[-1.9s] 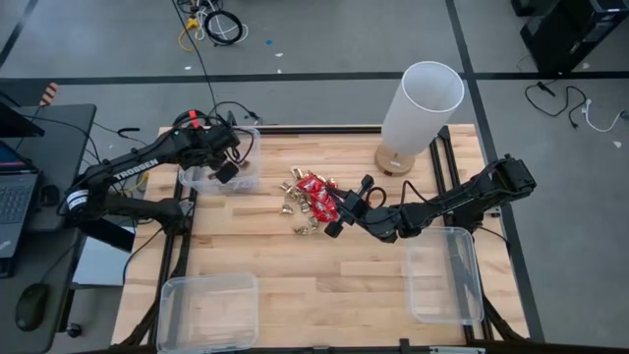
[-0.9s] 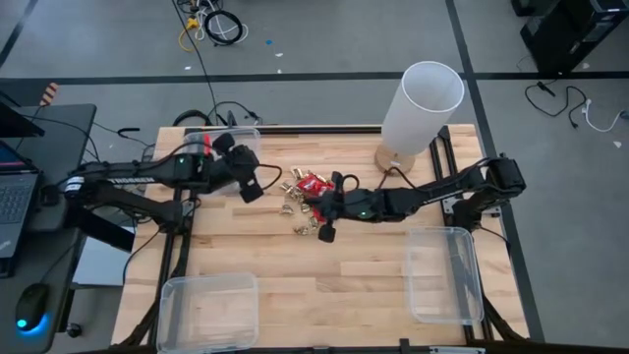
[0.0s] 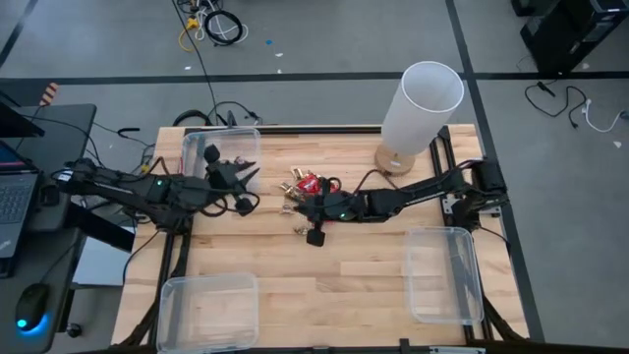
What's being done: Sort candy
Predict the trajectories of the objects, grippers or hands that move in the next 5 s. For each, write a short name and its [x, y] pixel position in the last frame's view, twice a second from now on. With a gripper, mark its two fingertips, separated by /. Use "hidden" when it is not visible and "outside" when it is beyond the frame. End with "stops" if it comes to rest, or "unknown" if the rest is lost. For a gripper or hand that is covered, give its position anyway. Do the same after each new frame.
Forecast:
gold-wrapped candy: [303, 230] [303, 230] hidden hidden hidden hidden hidden hidden hidden hidden [431, 283]
robot's right gripper: [294, 209]/[294, 209] [303, 223]/[303, 222] [301, 234]/[302, 223] [303, 237]/[304, 226] [303, 234]/[303, 234] [303, 232]/[303, 232] [334, 223]/[334, 223] [408, 233]/[408, 233] [443, 253]/[443, 253] [441, 263]/[442, 262] [423, 253]/[426, 248]

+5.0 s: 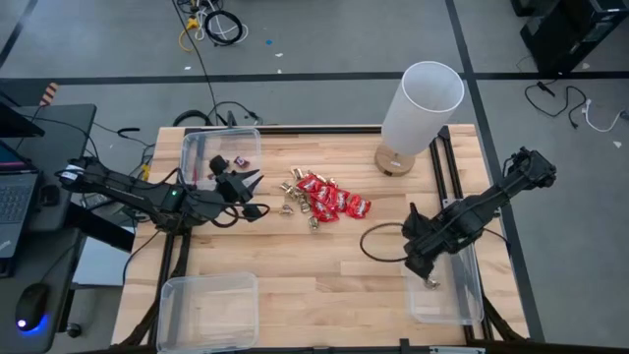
robot's right gripper: [423, 253]/[426, 248] [361, 223]/[362, 217] [316, 212]/[316, 206] [311, 221]/[311, 212] [314, 231]/[312, 222] [315, 227]/[314, 223] [313, 226]/[313, 226] [340, 225]/[340, 225] [397, 231]/[397, 231] [437, 254]/[437, 254] [436, 264]/[436, 264]

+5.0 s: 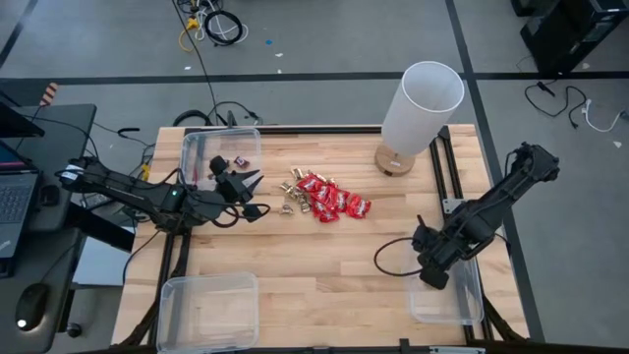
robot's right gripper: [436, 264]/[436, 264] [428, 268]/[428, 268] [423, 262]/[423, 261] [422, 261]/[423, 258] [427, 261]/[427, 259] [386, 223]/[386, 223] [323, 190]/[323, 190] [300, 180]/[300, 180] [298, 181]/[298, 181] [299, 196]/[299, 196] [314, 206]/[314, 206]

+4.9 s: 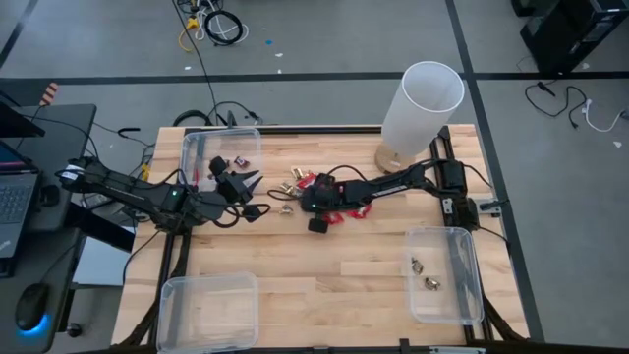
robot's left gripper: [259, 172]/[262, 177] [261, 174]/[264, 179] [261, 174]/[264, 179] [261, 174]/[264, 179] [276, 196]/[278, 202] [289, 209]/[290, 215] stops
robot's right gripper: [311, 204]/[311, 204] [306, 205]/[306, 205] [304, 211]/[305, 202] [308, 215]/[309, 203] [306, 214]/[306, 203] [306, 214]/[306, 204] [306, 212]/[306, 205] [308, 210]/[308, 208] [309, 217]/[309, 217] [309, 223]/[309, 223] [308, 223]/[308, 218]

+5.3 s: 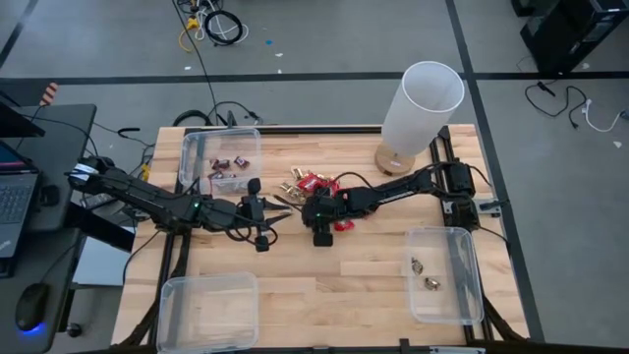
gold-wrapped candy: hidden hidden [309, 222] [318, 219] [334, 215] [349, 210] [384, 223] [431, 247] hidden hidden hidden
robot's right gripper: [308, 226]/[308, 215] [311, 227]/[311, 214] [312, 224]/[312, 219] [311, 223]/[311, 220] [316, 218]/[316, 214] [341, 209]/[341, 206] [392, 224]/[392, 222] [436, 251]/[436, 250] [444, 255]/[444, 254] [433, 276]/[433, 276] [430, 288]/[430, 288]

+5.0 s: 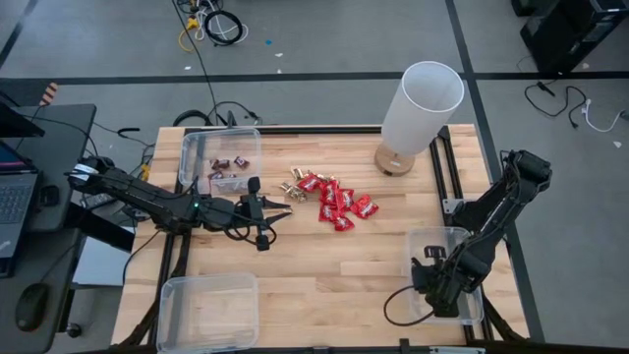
robot's left gripper: [290, 207]/[291, 213] [290, 207]/[291, 213] [290, 207]/[291, 213] [290, 207]/[291, 213] [289, 201]/[290, 207] [277, 189]/[279, 195] [251, 169]/[256, 174] [244, 166]/[248, 171] [244, 169]/[249, 173] stops
robot's right gripper: [430, 288]/[430, 288] [428, 289]/[428, 285] [431, 286]/[431, 283] [400, 253]/[400, 253] [351, 190]/[351, 190] [311, 168]/[311, 167] [287, 170]/[287, 170] [284, 183]/[284, 183] [295, 200]/[295, 197] [298, 204]/[299, 195] [300, 205]/[301, 195]

